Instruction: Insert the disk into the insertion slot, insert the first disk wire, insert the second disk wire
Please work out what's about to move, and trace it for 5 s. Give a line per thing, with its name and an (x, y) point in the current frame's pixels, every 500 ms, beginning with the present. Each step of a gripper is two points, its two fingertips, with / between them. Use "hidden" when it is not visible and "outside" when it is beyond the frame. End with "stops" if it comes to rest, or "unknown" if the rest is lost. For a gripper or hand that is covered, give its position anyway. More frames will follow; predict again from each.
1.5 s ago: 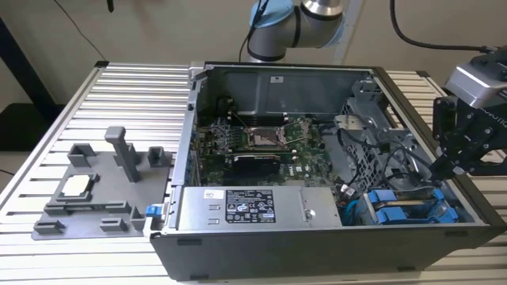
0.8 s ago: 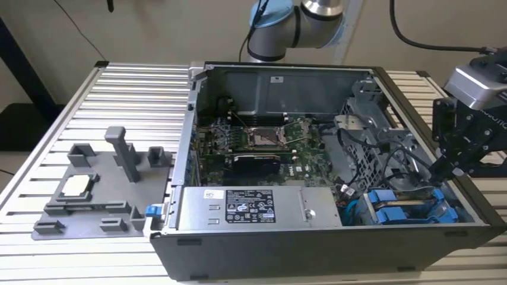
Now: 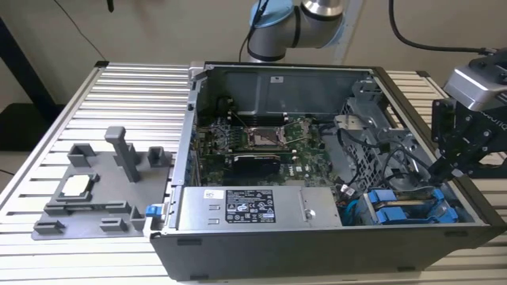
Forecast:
gripper: (436, 174)/(441, 179) (436, 176)/(441, 181) (434, 178)/(439, 184) (428, 181)/(433, 186) (427, 182)/(431, 188) (426, 183)/(430, 188) (425, 183)/(429, 188) (424, 183)/(428, 188) stops

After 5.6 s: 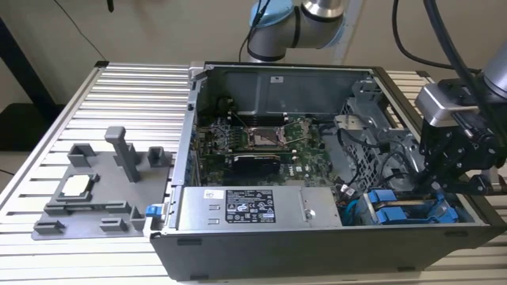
gripper: (421, 186)/(425, 191) (421, 186)/(424, 192) (421, 187)/(424, 193) (418, 188)/(422, 195) (419, 182)/(427, 196) (427, 173)/(436, 187) (436, 163)/(445, 177) (439, 159)/(449, 173) (439, 159)/(449, 173) (434, 153)/(444, 166) (427, 143)/(436, 156)

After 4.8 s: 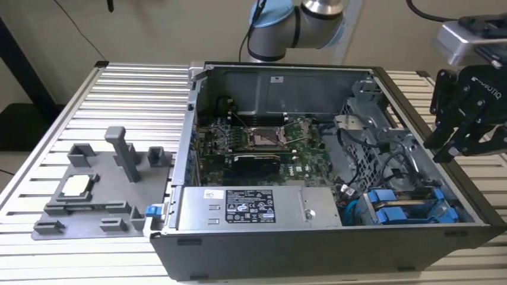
gripper: (430, 147)/(439, 160) (423, 138)/(432, 150) (418, 135)/(426, 146) (411, 135)/(419, 146) (406, 134)/(413, 146) (401, 134)/(409, 146) (399, 138)/(407, 150) (394, 138)/(402, 149) (387, 139)/(395, 150) (380, 139)/(387, 149) (379, 140)/(387, 150)

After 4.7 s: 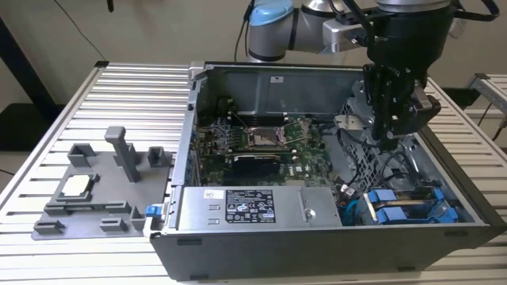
black disk cable with wide connector: (357, 148) (357, 148) (357, 148) (358, 149) (359, 149) (361, 150) (362, 150) (364, 151) (368, 154) (373, 157) (376, 159)
gripper: (379, 139)/(386, 149) (379, 141)/(388, 151) (379, 144)/(388, 154) (379, 146)/(388, 155) (380, 148)/(385, 154) (381, 149)/(384, 152) (382, 150)/(384, 153) (387, 153)/(389, 155) (394, 158)/(397, 160) (403, 165)/(406, 168) (411, 176)/(414, 179)

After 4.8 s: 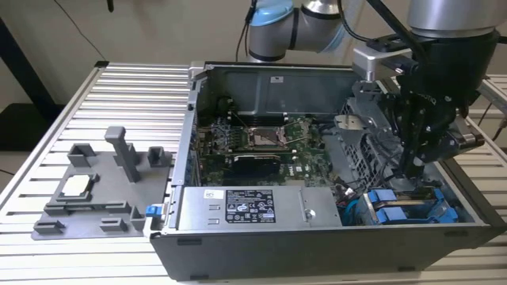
gripper: (408, 171)/(410, 174) (415, 183)/(418, 186) (420, 192)/(424, 195) (418, 189)/(421, 192) (411, 180)/(414, 183) (405, 170)/(407, 174) (400, 161)/(402, 165) (399, 159)/(401, 163) (401, 160)/(403, 164) (405, 161)/(407, 165) (408, 164)/(410, 167)

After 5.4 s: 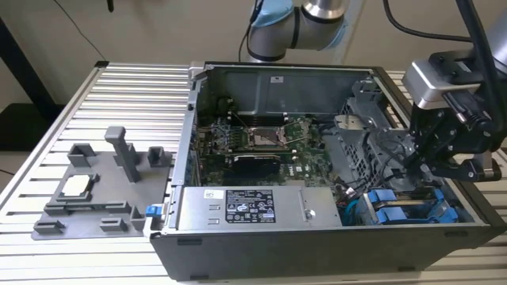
gripper: (411, 168)/(413, 172) (411, 172)/(413, 176) (411, 173)/(414, 177) (411, 173)/(414, 177) (411, 175)/(413, 179) (411, 178)/(413, 182) (410, 182)/(412, 185) (410, 184)/(412, 187) stops

